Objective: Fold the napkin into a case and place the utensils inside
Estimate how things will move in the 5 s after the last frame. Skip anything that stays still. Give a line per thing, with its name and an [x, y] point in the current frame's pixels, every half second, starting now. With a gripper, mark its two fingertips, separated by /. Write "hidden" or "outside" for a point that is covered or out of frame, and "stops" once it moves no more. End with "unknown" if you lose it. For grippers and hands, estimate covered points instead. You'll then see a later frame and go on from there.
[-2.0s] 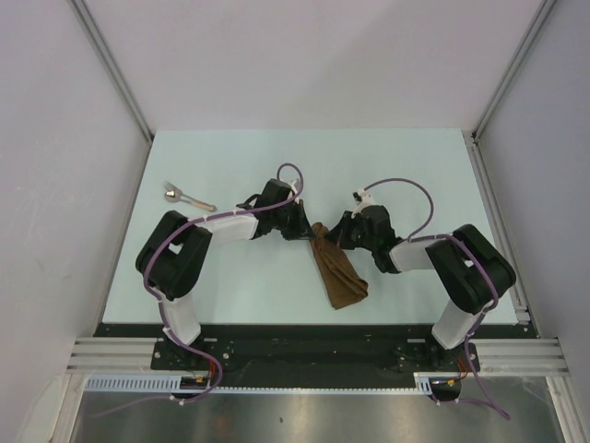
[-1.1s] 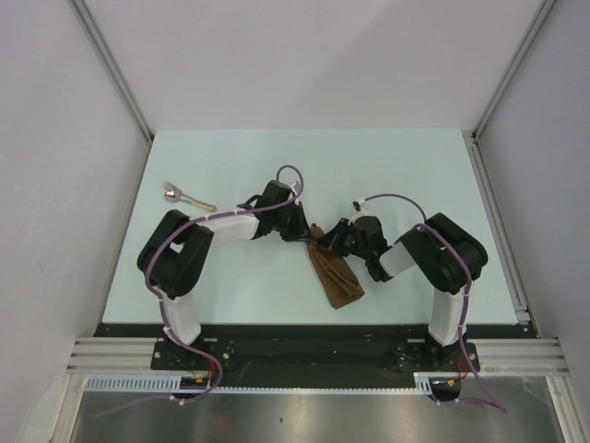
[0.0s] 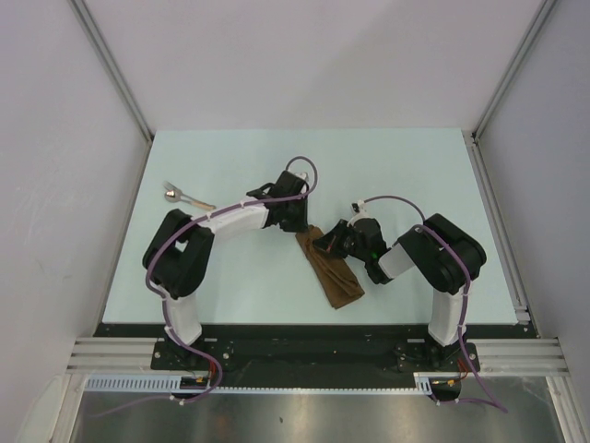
brown cloth napkin: [331, 268] [331, 268] [331, 268] [331, 270] [327, 271] [322, 271] [321, 271] [318, 271] [313, 271] [309, 269] [307, 269]
robot's left gripper: [305, 231]/[308, 231] [305, 235]/[307, 235] [308, 236]/[308, 236] [305, 239]/[305, 239] [304, 234]/[304, 234] [303, 236]/[303, 236] [299, 237]/[299, 237] stops
robot's right gripper: [313, 242]/[313, 242] [314, 243]/[314, 243] [313, 244]/[313, 244] [312, 245]/[312, 245] [307, 247]/[307, 247] [298, 243]/[298, 243] [303, 248]/[303, 248] [294, 243]/[294, 243] [294, 244]/[294, 244] [291, 241]/[291, 241] [298, 244]/[298, 244]

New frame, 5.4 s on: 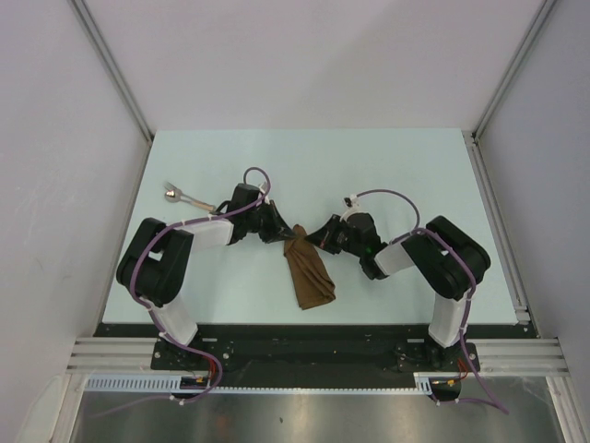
robot's left gripper: [296, 236]/[296, 236] [296, 236]/[296, 236] [296, 236]/[296, 236] [294, 236]/[294, 236] [286, 226]/[293, 222] [287, 265]/[287, 265] [295, 283]/[295, 283] [295, 287]/[295, 287] [302, 280]/[302, 280] [300, 284]/[300, 284] [298, 288]/[298, 288]
robot's right gripper: [306, 238]/[306, 238] [301, 235]/[301, 235] [295, 239]/[295, 239] [286, 241]/[286, 241] [303, 241]/[303, 241] [316, 249]/[316, 249] [311, 273]/[311, 273] [307, 276]/[307, 276] [303, 259]/[319, 252] [311, 290]/[327, 276] [320, 286]/[328, 279]

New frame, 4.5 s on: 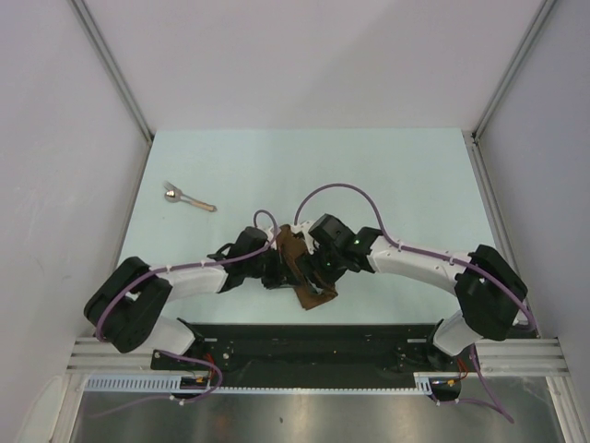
robot's left gripper: [300, 283]/[300, 283] [298, 288]/[298, 288] [302, 289]/[302, 289] [303, 292]/[303, 292] [291, 259]/[291, 259] [294, 266]/[294, 266] [293, 263]/[293, 263] [286, 236]/[288, 235] [282, 236]/[282, 236] [282, 235]/[283, 235] [251, 209]/[255, 206]
robot's right gripper: [310, 289]/[326, 275] [319, 286]/[329, 277] [314, 288]/[315, 288] [304, 295]/[306, 294] [296, 296]/[300, 295] [293, 287]/[303, 285] [296, 299]/[297, 299] [297, 285]/[300, 285] [292, 264]/[294, 264] [288, 267]/[297, 266] [284, 270]/[305, 261]

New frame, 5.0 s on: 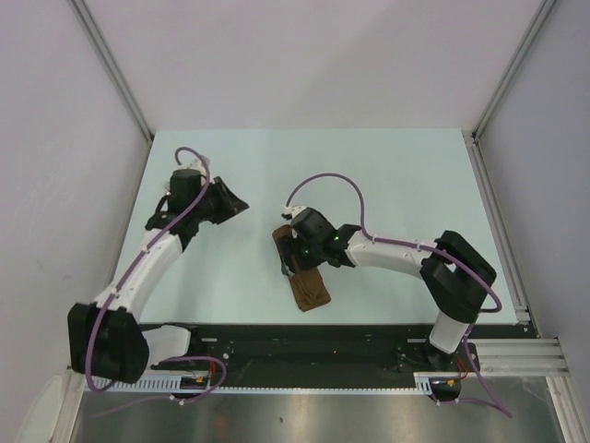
brown cloth napkin: [301, 268] [301, 268] [301, 265] [309, 263] [317, 261] [324, 260] [330, 260] [336, 259] stops
robot's left gripper: [242, 209]/[247, 206] [236, 224]/[241, 221] [235, 223]/[240, 220] [242, 225]/[246, 222] [274, 234]/[278, 233] [302, 240]/[306, 238] [327, 229]/[328, 228] [328, 232]/[331, 231] [276, 201]/[285, 199] [256, 238]/[264, 236] [265, 238]/[272, 237]
robot's right gripper: [284, 271]/[305, 262] [286, 279]/[301, 269] [296, 268]/[296, 268] [300, 250]/[300, 250] [312, 253]/[312, 253] [339, 249]/[344, 256] [334, 263]/[345, 263] [345, 282]/[358, 282] [320, 274]/[333, 270] [313, 268]/[322, 263] [319, 277]/[321, 276]

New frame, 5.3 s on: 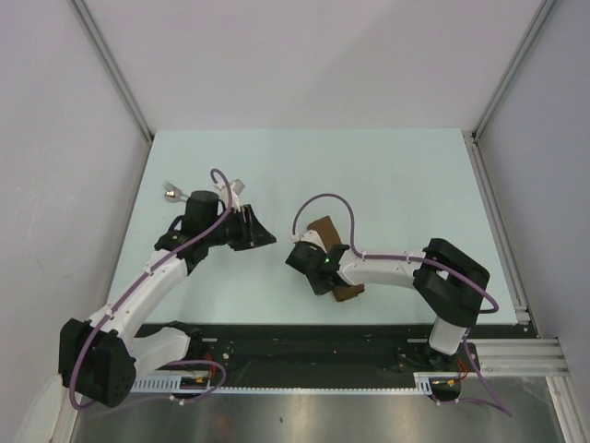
brown cloth napkin: [336, 258] [351, 226] [350, 189] stops
spoon with wooden handle: [191, 201] [191, 201] [191, 201] [191, 201] [207, 190] [224, 179] [240, 168] [298, 204] [317, 219] [345, 185] [370, 157]
robot's left gripper: [267, 240]/[275, 239] [272, 241]/[279, 239] [259, 225]/[267, 218] [201, 213]/[215, 196] [194, 205]/[204, 193] [201, 204]/[201, 203] [232, 183]/[232, 183] [311, 230]/[311, 230] [313, 231]/[313, 231] [306, 205]/[315, 208] [328, 187]/[328, 187]
robot's right gripper: [324, 286]/[325, 286] [356, 243]/[357, 243] [366, 193]/[371, 193] [357, 210]/[386, 212] [368, 210]/[391, 219] [367, 210]/[391, 216] [349, 194]/[371, 198] [343, 180]/[353, 179] [329, 195]/[334, 194] [354, 176]/[354, 176] [395, 142]/[395, 142]

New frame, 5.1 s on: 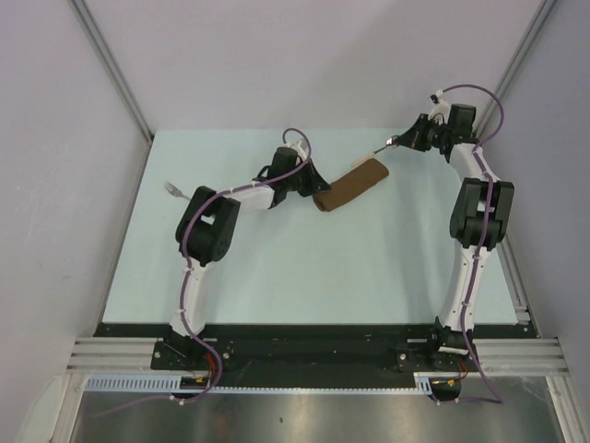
spoon with wooden handle: [374, 152] [373, 162] [363, 168] [351, 176] [346, 182] stops
silver fork: [189, 198] [189, 198] [189, 198] [189, 198] [189, 198] [189, 198] [189, 198] [191, 199] [196, 200] [266, 205] [294, 211]
robot's left gripper: [330, 188]/[330, 188] [330, 192]/[330, 192] [323, 198]/[323, 198] [324, 199]/[324, 199] [324, 200]/[324, 200] [261, 187]/[275, 177] [184, 210]/[196, 197] [185, 203]/[194, 192] [191, 200]/[191, 200] [271, 195]/[271, 195] [299, 202]/[299, 202]
robot's right gripper: [396, 142]/[396, 142] [393, 152]/[393, 152] [381, 154]/[381, 154] [368, 163]/[368, 163] [362, 173]/[363, 173] [363, 151]/[382, 156] [377, 146]/[403, 151] [374, 161]/[394, 164] [369, 156]/[389, 158] [325, 171]/[338, 173] [313, 173]/[322, 171]

